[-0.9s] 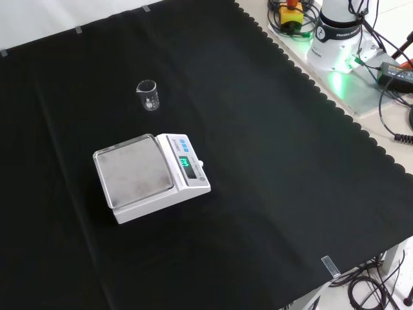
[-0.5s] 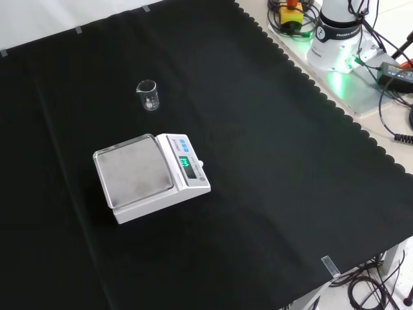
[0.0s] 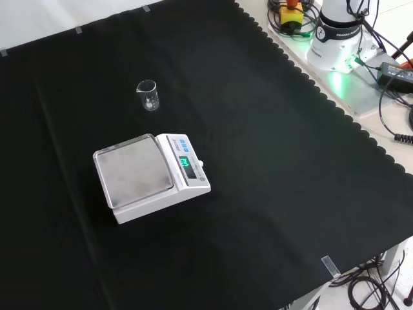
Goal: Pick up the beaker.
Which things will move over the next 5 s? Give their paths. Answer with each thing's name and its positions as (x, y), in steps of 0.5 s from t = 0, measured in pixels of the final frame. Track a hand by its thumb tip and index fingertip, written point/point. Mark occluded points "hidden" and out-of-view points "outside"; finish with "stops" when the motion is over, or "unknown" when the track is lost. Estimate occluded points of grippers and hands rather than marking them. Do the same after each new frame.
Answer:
small clear glass beaker: (148, 96) (148, 96) (148, 96) (148, 96) (148, 96) (149, 96) (150, 96) (152, 96) (157, 89) (161, 83) (161, 81)
white five-fingered robot hand: outside outside (185, 46)/(137, 36) (178, 52)/(131, 40) (170, 68)/(125, 59) (168, 83)/(126, 77) (169, 94)/(130, 90) (170, 105)/(134, 103) (167, 98)/(137, 95) (166, 92)/(139, 89) (167, 89)/(138, 87)

